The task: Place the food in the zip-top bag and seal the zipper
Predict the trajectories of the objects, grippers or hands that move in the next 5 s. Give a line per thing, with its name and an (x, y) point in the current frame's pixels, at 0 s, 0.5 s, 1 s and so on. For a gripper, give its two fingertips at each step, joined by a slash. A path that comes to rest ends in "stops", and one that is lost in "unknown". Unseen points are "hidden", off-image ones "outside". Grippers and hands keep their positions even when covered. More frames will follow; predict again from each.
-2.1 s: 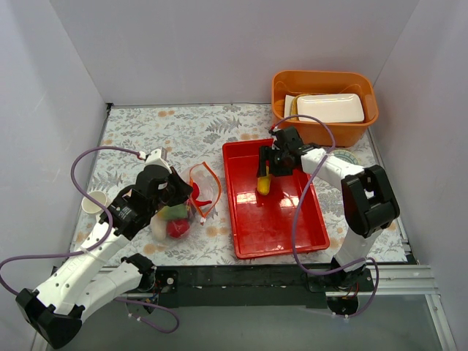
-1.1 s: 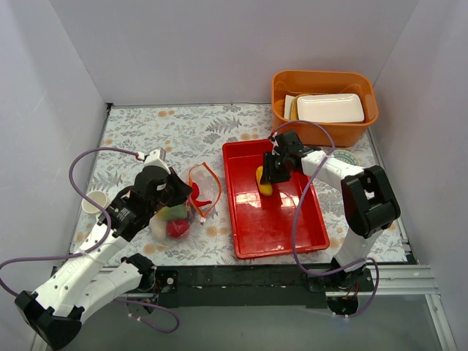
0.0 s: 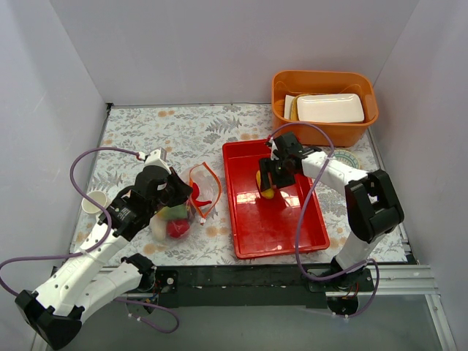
yellow toy corn cob: (265, 184) (265, 184) (265, 184) (265, 184) (265, 184) (264, 182) (251, 181) (225, 186) (208, 190) (200, 190) (198, 200)
robot's right gripper: (261, 190)/(276, 187) (259, 189)/(274, 187) (259, 191)/(275, 188) (258, 187)/(277, 183) (256, 187)/(273, 184) (260, 187)/(269, 186) (252, 182)/(262, 181) (220, 190)/(227, 189) (201, 198)/(208, 196) (194, 193)/(202, 192) (196, 198)/(207, 193)

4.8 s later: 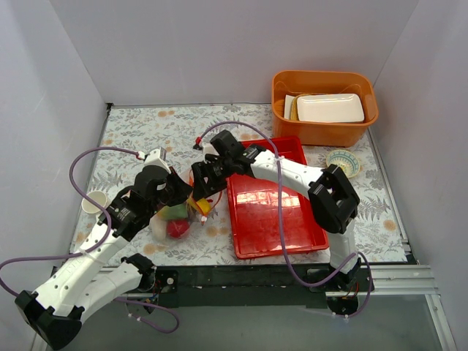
yellow toy corn cob: (198, 200) (199, 198) (198, 198) (198, 198) (198, 198) (205, 198) (210, 198) (206, 198) (204, 197) stops
clear zip-top bag with orange zipper: (184, 205) (184, 205) (184, 205) (184, 205) (184, 205) (186, 206) (188, 207) (186, 206) (184, 205) (186, 203) (192, 196)
robot's left gripper: (191, 187)/(192, 187) (190, 187)/(192, 187) (189, 188)/(190, 187) (189, 188)/(190, 188) (189, 188)/(190, 188) (198, 191)/(199, 190) (202, 192)/(203, 192) (188, 188)/(189, 188) (185, 187)/(186, 187) (195, 190)/(196, 190) (203, 182)/(203, 182)
robot's right gripper: (193, 200)/(203, 196) (206, 184)/(218, 180) (216, 187)/(227, 185) (217, 192)/(226, 190) (218, 193)/(220, 193) (216, 190)/(216, 190) (212, 188)/(220, 185) (219, 189)/(229, 187) (219, 196)/(223, 195) (216, 188)/(216, 188) (211, 185)/(211, 185)

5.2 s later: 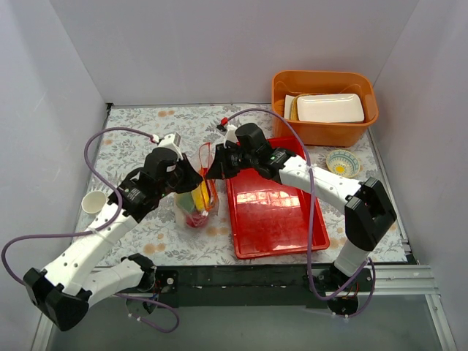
yellow toy corn cob: (201, 195) (204, 201) (207, 203) (209, 203) (214, 200) stops
clear zip-top bag with orange zipper: (196, 191) (198, 193) (200, 193) (200, 193) (204, 191) stops
robot's left gripper: (202, 178)/(203, 178) (209, 191)/(216, 189) (213, 191)/(224, 190) (211, 193)/(223, 191) (199, 206)/(211, 201) (207, 220)/(214, 213) (216, 223)/(221, 217) (216, 220)/(220, 215) (217, 216)/(221, 212) (219, 214)/(220, 213) (218, 213)/(218, 212)
robot's right gripper: (206, 176)/(206, 176) (214, 177)/(214, 177) (217, 176)/(217, 176) (219, 176)/(219, 176) (226, 179)/(226, 179) (228, 178)/(228, 178) stops

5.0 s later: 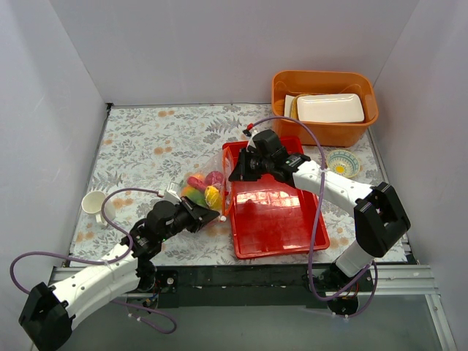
robot's right gripper: (230, 178)/(230, 178) (236, 179)/(247, 179) (223, 211)/(231, 211) (220, 218)/(227, 218) (219, 217)/(222, 217) (220, 217)/(221, 217) (218, 215)/(219, 215) (219, 214)/(219, 214) (220, 211)/(221, 211) (222, 210)/(222, 210) (220, 205)/(221, 206)

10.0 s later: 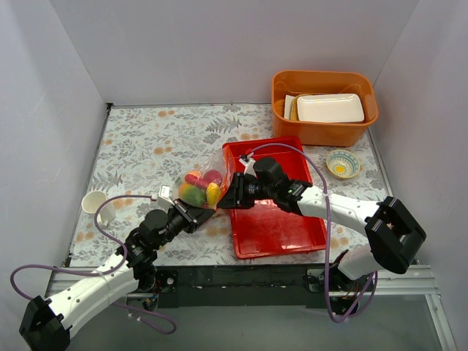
robot's right gripper: (217, 205)/(221, 206) (218, 203)/(224, 204) (217, 203)/(222, 204) (216, 203)/(220, 204) (217, 204)/(219, 204) (218, 204)/(218, 205) (219, 204)/(219, 205) (219, 205)/(220, 205) (220, 204)/(221, 204) (223, 200)/(224, 200) (227, 195)/(227, 195)

